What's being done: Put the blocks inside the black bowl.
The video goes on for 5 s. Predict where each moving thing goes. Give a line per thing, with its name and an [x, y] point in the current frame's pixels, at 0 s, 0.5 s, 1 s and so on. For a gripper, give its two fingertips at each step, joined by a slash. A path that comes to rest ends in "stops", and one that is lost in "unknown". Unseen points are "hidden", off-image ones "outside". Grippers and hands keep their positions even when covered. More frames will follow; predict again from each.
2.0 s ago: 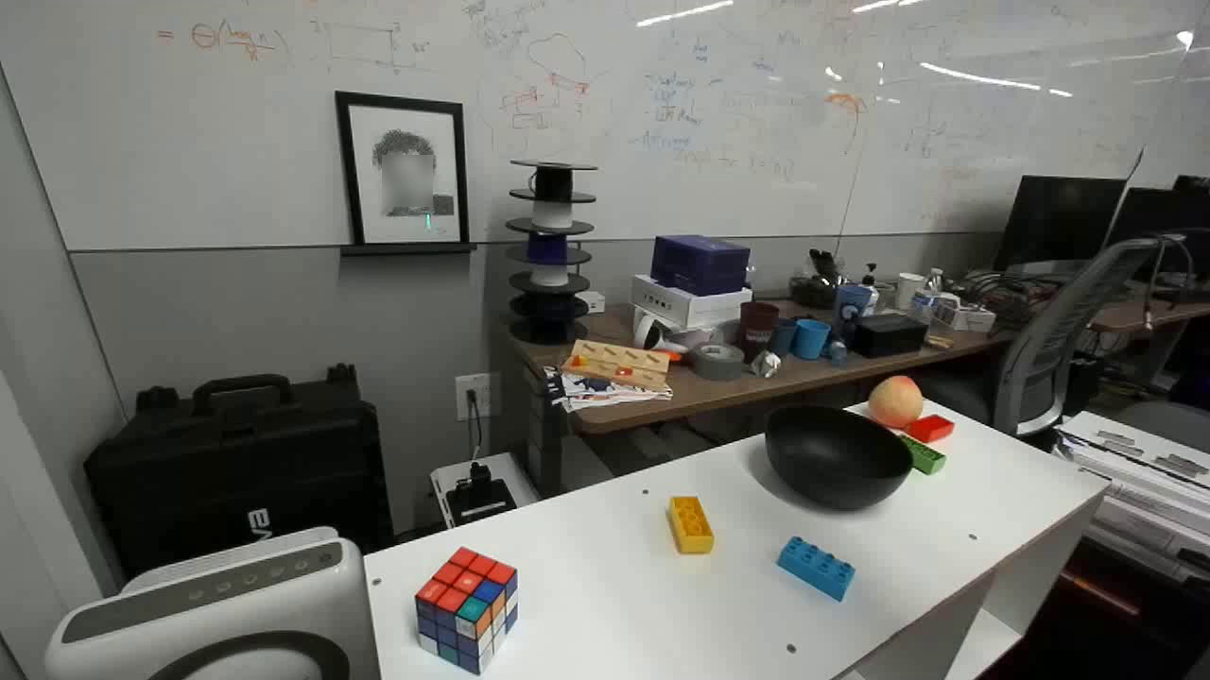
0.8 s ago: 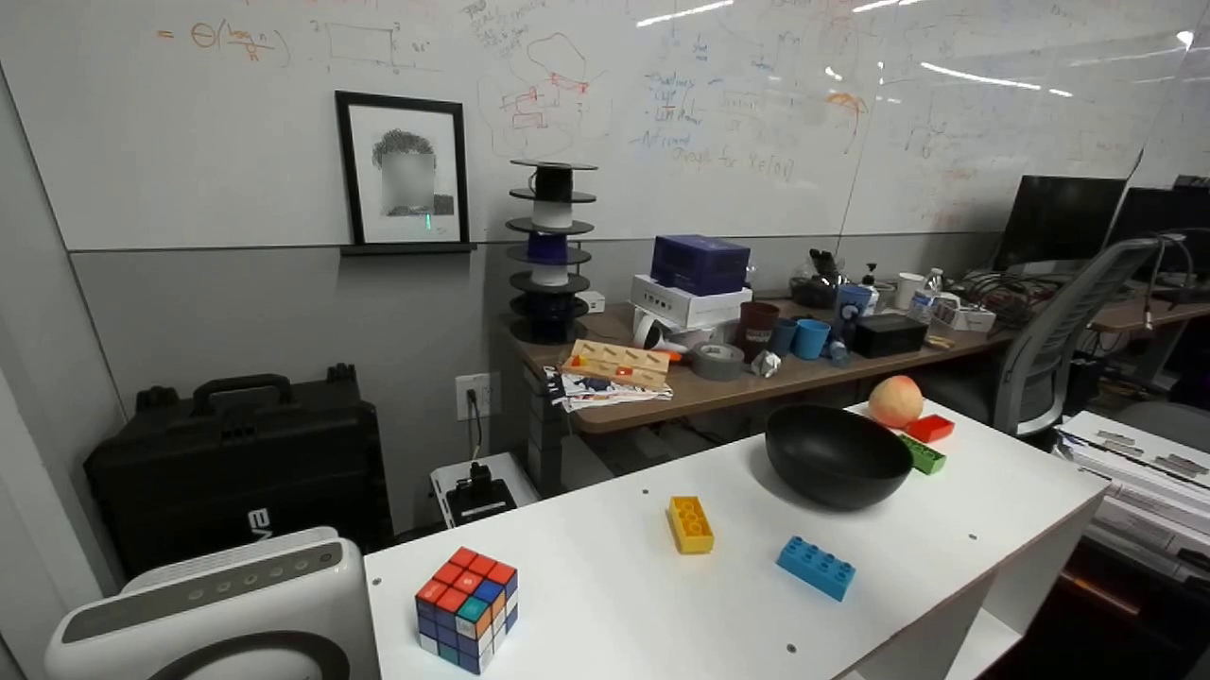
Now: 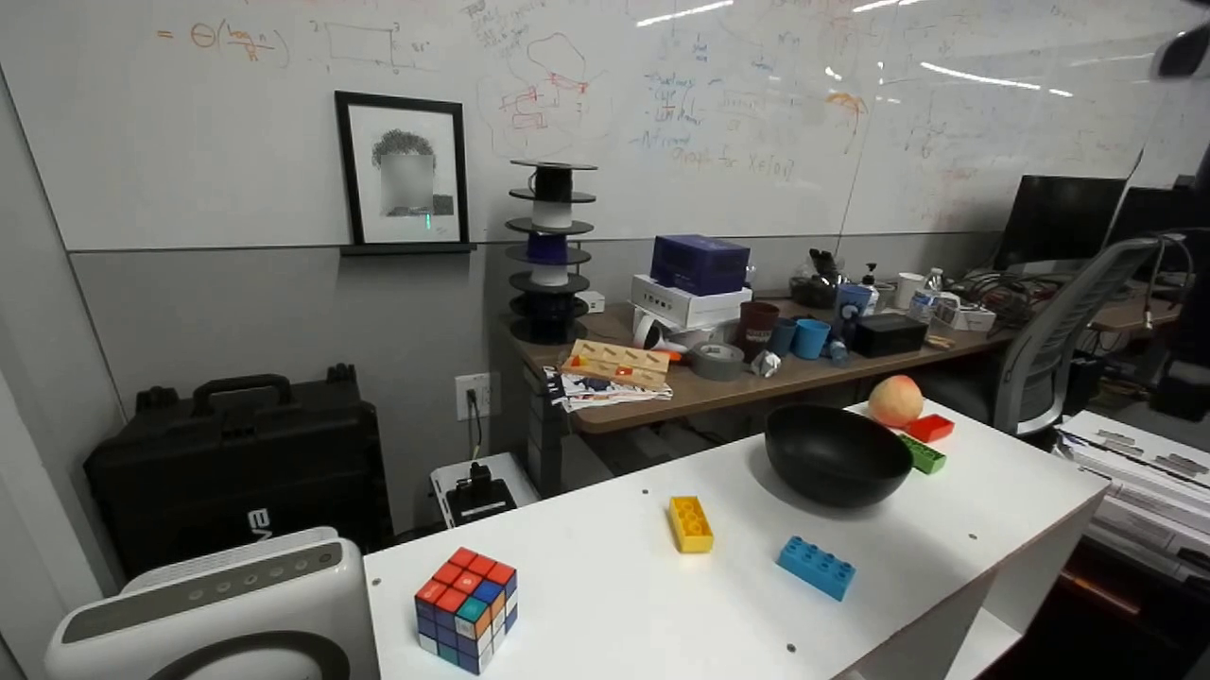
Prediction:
blue block: [815, 567] [815, 567] [815, 567] [815, 567] [817, 565] [830, 549] [843, 533] [828, 389] [872, 331] [873, 372] [839, 455]
gripper: [1201, 366]/[1171, 414] [1058, 499]/[1055, 558] [952, 531]/[946, 593] [861, 546]/[852, 611] [820, 563]/[811, 625] [810, 533]/[803, 557] [841, 523]/[829, 544] [821, 392]/[800, 400] [881, 335]/[857, 332] [882, 376]/[857, 369] [871, 420]/[835, 410]

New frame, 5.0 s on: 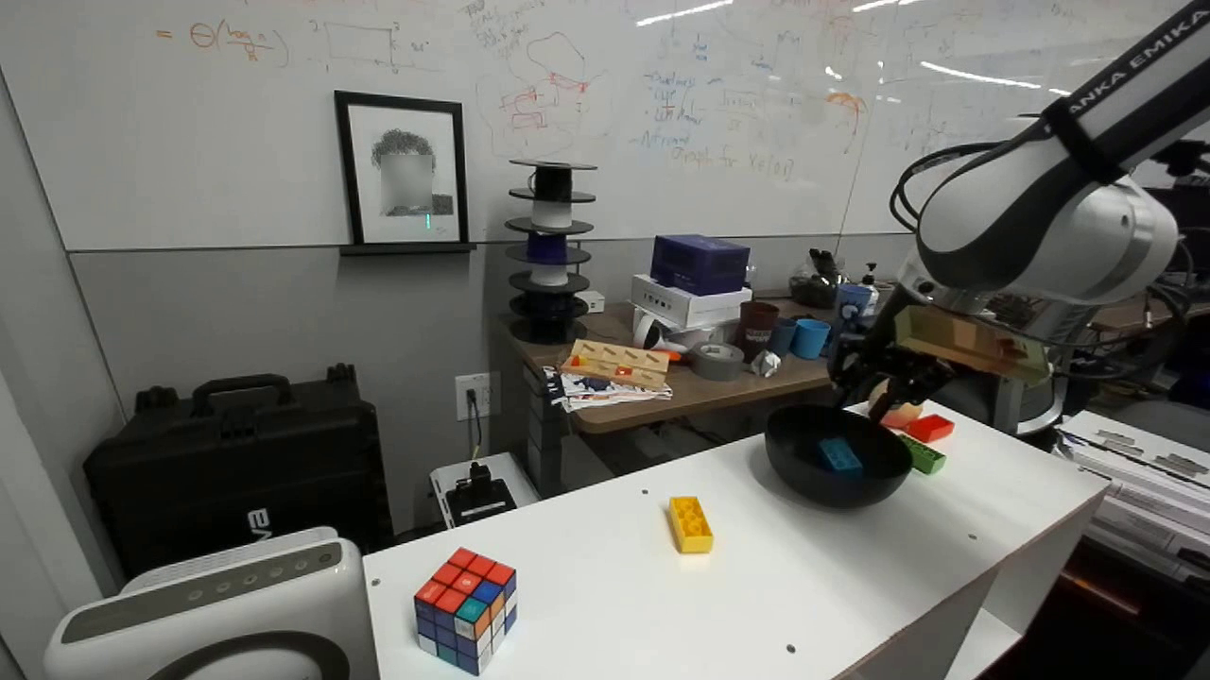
yellow block: [690, 523] [690, 523] [690, 523] [690, 523] [690, 523] [693, 523] [702, 523] [715, 473] [774, 350] [888, 302] [909, 335]
gripper: [871, 420]/[835, 410] [868, 417]/[802, 401] [847, 457]/[779, 462] [791, 506]/[726, 527] [746, 515]/[680, 531] [729, 530]/[670, 542] [706, 532]/[680, 537] [728, 503]/[701, 506] [779, 361]/[751, 356] [898, 309]/[870, 300] [926, 354]/[897, 343]

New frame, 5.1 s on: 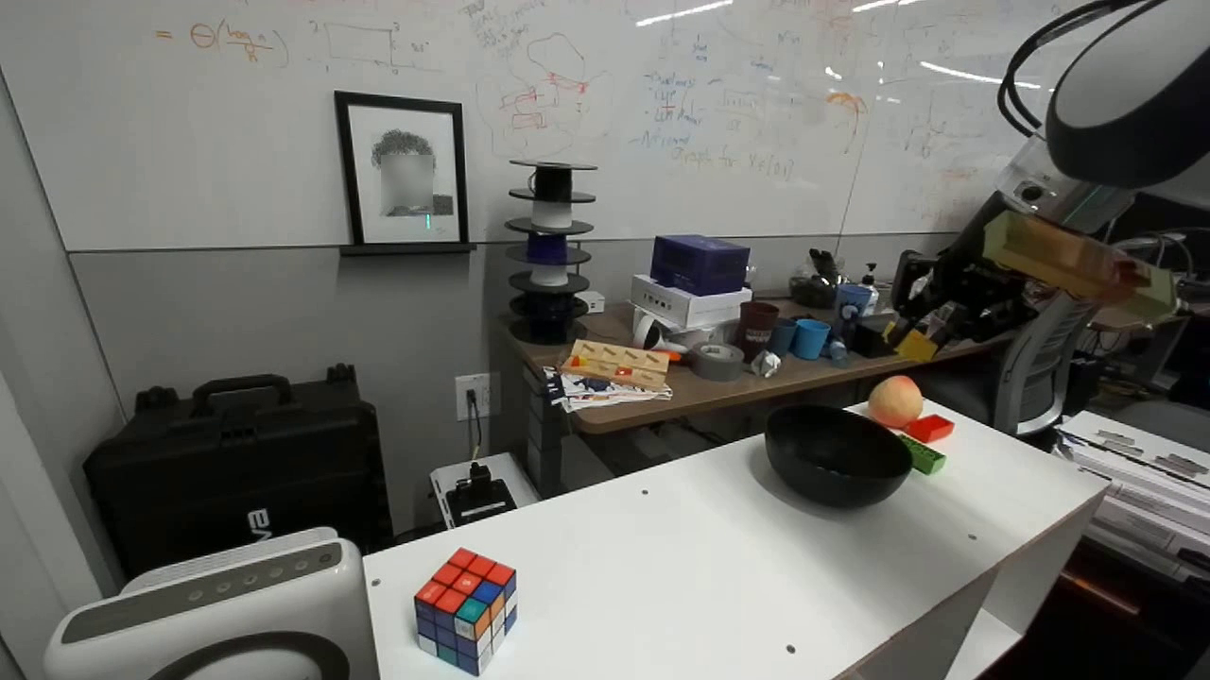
yellow block: [911, 340] [877, 366] [852, 402] [838, 450] [836, 461] stops
gripper: [922, 355]/[893, 344] [883, 375]/[857, 362] [861, 416]/[836, 405] [858, 426]/[809, 405] [931, 350]/[866, 325] [1057, 321]/[991, 302] [1099, 345]/[1036, 338] [1059, 410]/[1000, 413] [1012, 422]/[958, 427] [990, 444]/[937, 450] [955, 452]/[905, 459]

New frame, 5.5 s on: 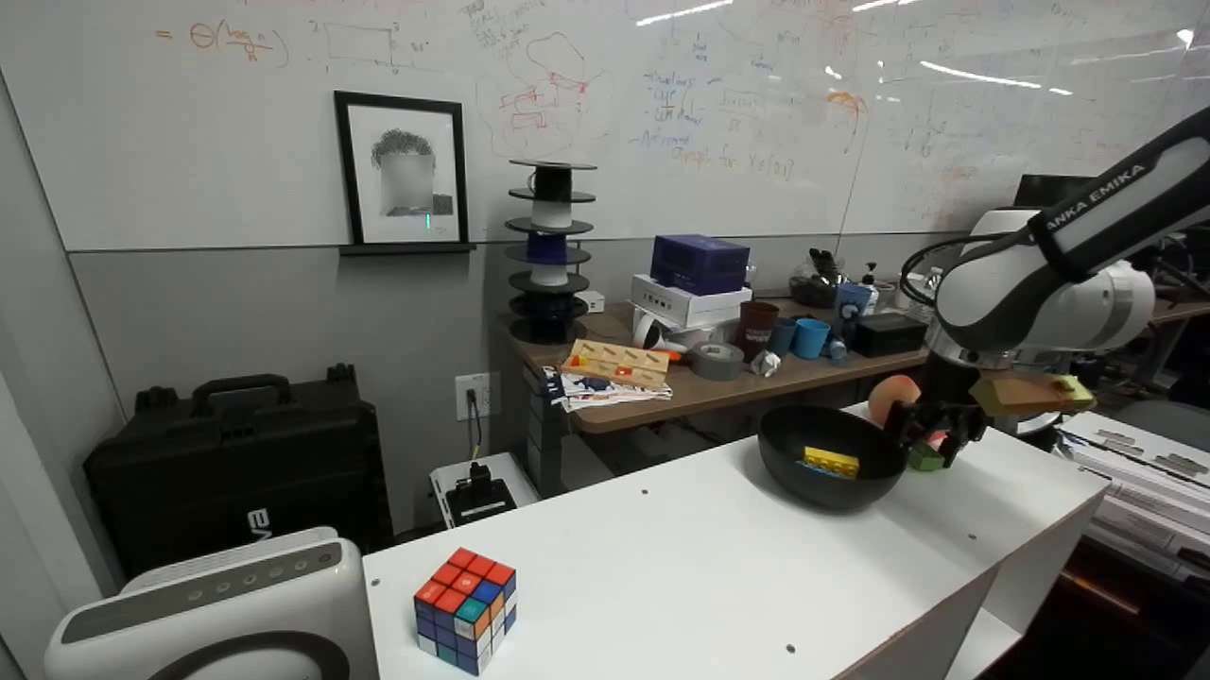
green block: [921, 453] [928, 453] [945, 425] [910, 440] [868, 461] [845, 472] stops
gripper: [941, 466]/[898, 471] [937, 464]/[918, 467] [964, 437]/[943, 443] [900, 412]/[881, 421] [901, 412]/[866, 430] [928, 365]/[870, 369] [1038, 310]/[969, 287] [1094, 315]/[1021, 277] [1094, 317]/[1021, 278] [1089, 319]/[1018, 278] [1051, 334]/[994, 290]

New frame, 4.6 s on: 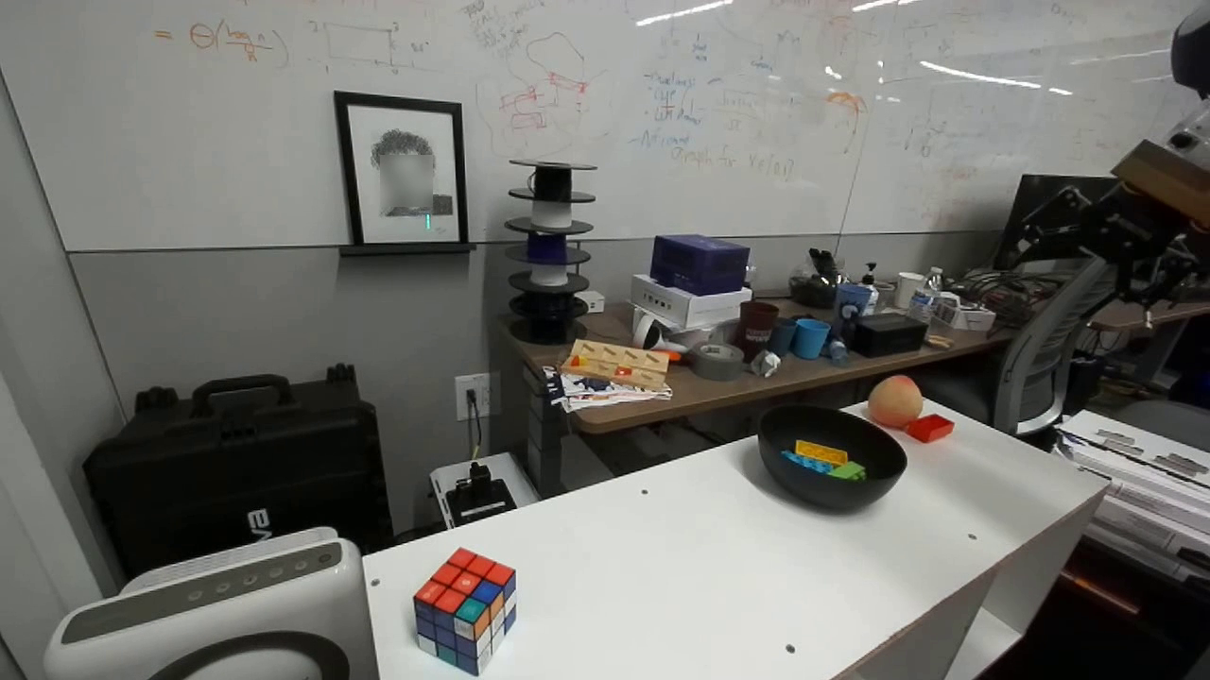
red block: [928, 429] [928, 429] [928, 429] [928, 429] [928, 429] [929, 429] [934, 429] [939, 429] [939, 424] [934, 412] [916, 406]
gripper: [1080, 317]/[1012, 275] [1049, 344]/[994, 301] [1051, 379]/[993, 342] [1039, 392]/[985, 357] [1005, 428]/[952, 396] [982, 445]/[929, 414] [972, 453]/[921, 424] [951, 441]/[929, 430] [967, 441]/[945, 430] [958, 432]/[936, 422] [948, 406]/[924, 398]

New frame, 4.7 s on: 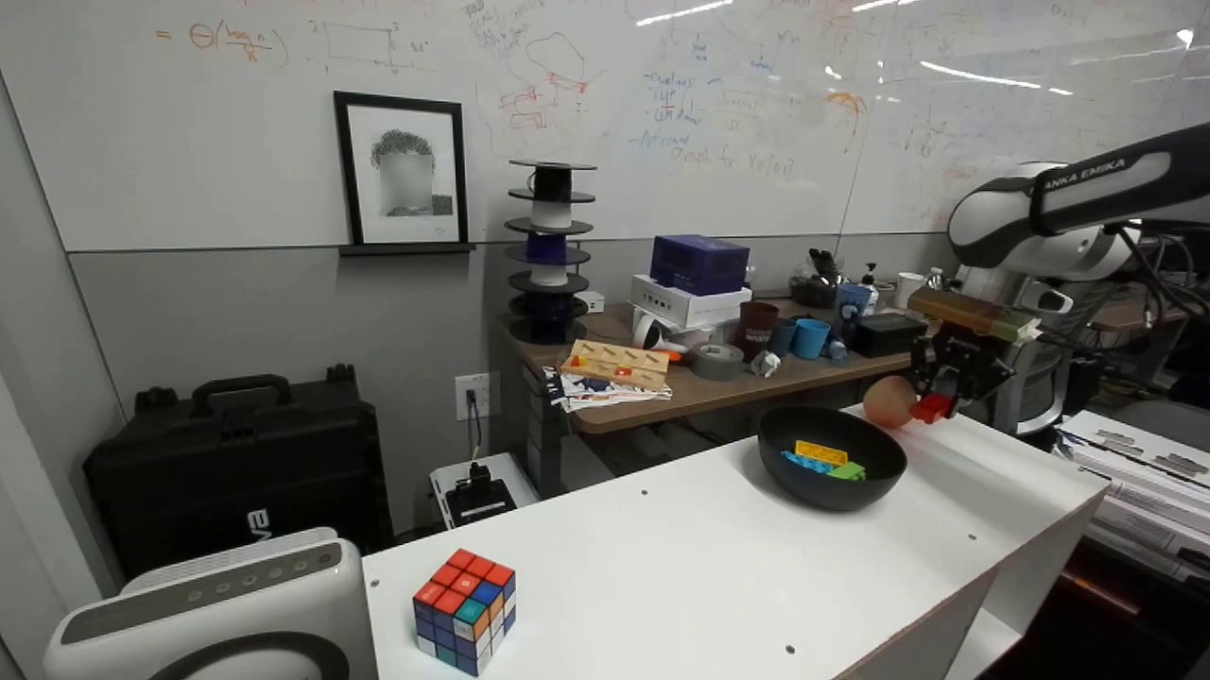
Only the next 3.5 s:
blue block: [807, 465] [799, 469] [790, 473] [784, 476] stops
yellow block: [821, 453] [811, 457] [802, 460] [795, 463] stops
green block: [845, 472] [837, 476] [830, 481] stops
red block: [932, 406] [902, 407] [873, 408] [854, 409] [858, 413] [863, 416] [833, 439] [786, 446]
black bowl: [832, 457] [823, 461] [815, 466] [809, 469] stops
gripper: [951, 419]/[928, 409] [948, 401]/[923, 393] [913, 410]/[886, 403] [845, 405]/[820, 396] [850, 389]/[825, 375] [873, 419]/[847, 405] [852, 424]/[827, 410] [861, 429]/[806, 393]

